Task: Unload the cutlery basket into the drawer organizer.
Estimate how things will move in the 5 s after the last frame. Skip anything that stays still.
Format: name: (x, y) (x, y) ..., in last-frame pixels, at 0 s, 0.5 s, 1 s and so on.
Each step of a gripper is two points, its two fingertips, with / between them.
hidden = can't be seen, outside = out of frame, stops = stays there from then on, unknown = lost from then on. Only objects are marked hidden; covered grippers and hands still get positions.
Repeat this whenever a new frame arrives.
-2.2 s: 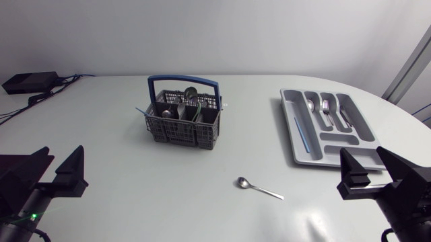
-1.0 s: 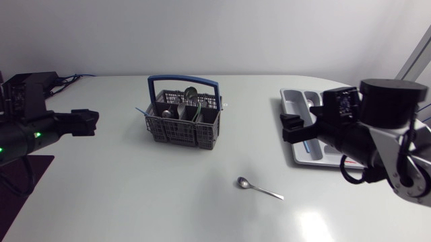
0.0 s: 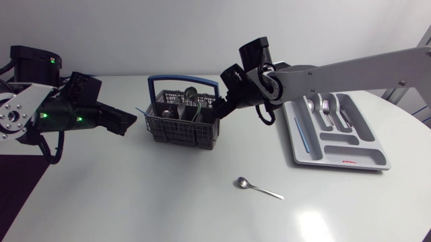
gray cutlery basket with blue handle: (185, 116) (188, 122) (199, 129) (207, 132) stops
small metal spoon: (257, 188) (257, 188) (257, 188) (257, 188) (257, 188) (271, 183) (304, 171) (338, 158) (349, 156) (346, 161) hidden
blue straw: (150, 117) (153, 124) (164, 133) (173, 137) stops
small metal spoon: (169, 120) (173, 126) (184, 134) (193, 137) stops
green plastic utensil: (195, 117) (201, 123) (212, 129) (221, 132) stops
robot's left gripper: (116, 109)/(138, 118) (117, 112)/(139, 122) (115, 113)/(137, 124) (119, 119)/(141, 132) (120, 121)/(142, 136) (122, 122)/(144, 138) (122, 121)/(143, 138) (124, 122)/(146, 140) (123, 120)/(145, 138) (132, 119)/(154, 137) (152, 128)/(169, 147)
robot's right gripper: (213, 109)/(227, 99) (216, 111)/(220, 108) (243, 126)/(249, 119) (257, 173)/(266, 151) (256, 196)/(261, 179) (258, 191)/(258, 188) (296, 179)/(296, 179) (348, 158)/(348, 158) (349, 161)/(349, 150) (304, 156)/(309, 136) (272, 179)/(277, 158)

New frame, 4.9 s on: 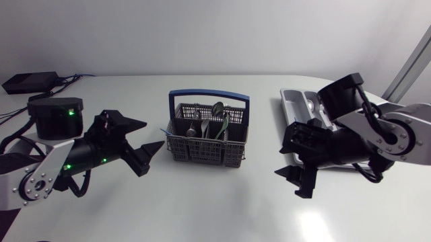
blue straw: (173, 137) (173, 137) (174, 136) (173, 127) (169, 106) (192, 121) (220, 148) (228, 152) (257, 157) (299, 127) (306, 126)
robot's left gripper: (147, 122)/(166, 142) (160, 120)/(172, 135) (164, 122)/(169, 129) (165, 108)/(165, 109) (155, 72)/(155, 73) (184, 99)/(184, 99) (215, 118)/(215, 118) (218, 117)/(219, 119) (177, 67)/(191, 77) (165, 100)/(181, 114) (167, 119)/(182, 132)
robot's right gripper: (276, 175)/(281, 154) (257, 187)/(263, 164) (251, 188)/(256, 166) (247, 191)/(252, 168) (240, 179)/(248, 155) (233, 169)/(243, 143) (219, 164)/(229, 140) (222, 158)/(223, 155) (253, 169)/(253, 169) (301, 134)/(302, 134) (301, 129)/(302, 129)

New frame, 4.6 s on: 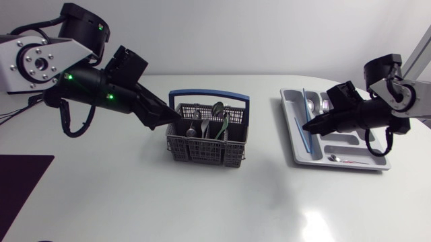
blue straw: (307, 121) (306, 127) (305, 134) stops
small metal spoon: (193, 137) (193, 137) (193, 137) (192, 134) (192, 129) (192, 124) (191, 117) (194, 117) (217, 150) (239, 182) (244, 189)
robot's left gripper: (166, 105)/(181, 119) (168, 122)/(182, 135) (176, 128)/(188, 139) (184, 126)/(193, 134) (193, 131)/(196, 133) (198, 127)/(198, 127) (191, 100)/(191, 100) (193, 126)/(193, 126) (232, 195)/(232, 195) (240, 189)/(240, 189) (240, 189)/(240, 189)
robot's right gripper: (303, 129)/(303, 129) (302, 131)/(302, 131) (294, 134)/(309, 134) (290, 129)/(311, 128) (286, 127)/(308, 124) (284, 131)/(307, 127) (281, 120)/(304, 112) (261, 155)/(278, 127) (251, 196)/(258, 162) (243, 204)/(244, 189) (241, 196)/(241, 195)

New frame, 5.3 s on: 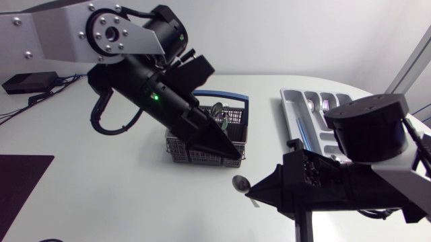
small metal spoon: (244, 189) (308, 154) (344, 144) (347, 153) (346, 158) stops
robot's left gripper: (235, 153)/(240, 162) (218, 116)/(230, 130) (213, 121)/(226, 136) (204, 127)/(216, 141) (196, 129)/(208, 143) (193, 132)/(205, 146) (186, 129)/(198, 143) (188, 127)/(200, 140) (186, 126)/(198, 138) (186, 131)/(197, 144) (186, 129)/(197, 142)
robot's right gripper: (245, 197)/(245, 196) (306, 159)/(306, 159) (346, 145)/(346, 145) (349, 157)/(349, 157) (342, 165)/(353, 150) (278, 142)/(294, 127) (232, 135)/(251, 124) (218, 127)/(237, 119) (221, 122)/(232, 118) (223, 122)/(225, 121) (220, 116)/(221, 116)

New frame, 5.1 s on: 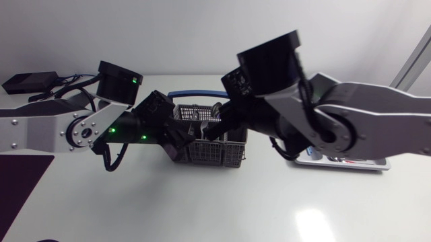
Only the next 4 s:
green plastic utensil: hidden (265, 115) (328, 141) (359, 141) (354, 145) (348, 159) (348, 159) (348, 159) hidden
robot's left gripper: (185, 127)/(197, 140) (186, 124)/(197, 139) (186, 127)/(197, 142) (185, 127)/(197, 141) (185, 127)/(197, 142) (186, 128)/(197, 143) (199, 115)/(213, 129) (211, 104)/(222, 112) (218, 104)/(219, 105)
robot's right gripper: (224, 108)/(224, 107) (267, 97)/(268, 97) (324, 132)/(324, 132) (352, 135)/(352, 135) (339, 136)/(339, 132) (339, 110)/(347, 96) (303, 132)/(316, 119) (294, 140)/(307, 129) (289, 148)/(301, 137)

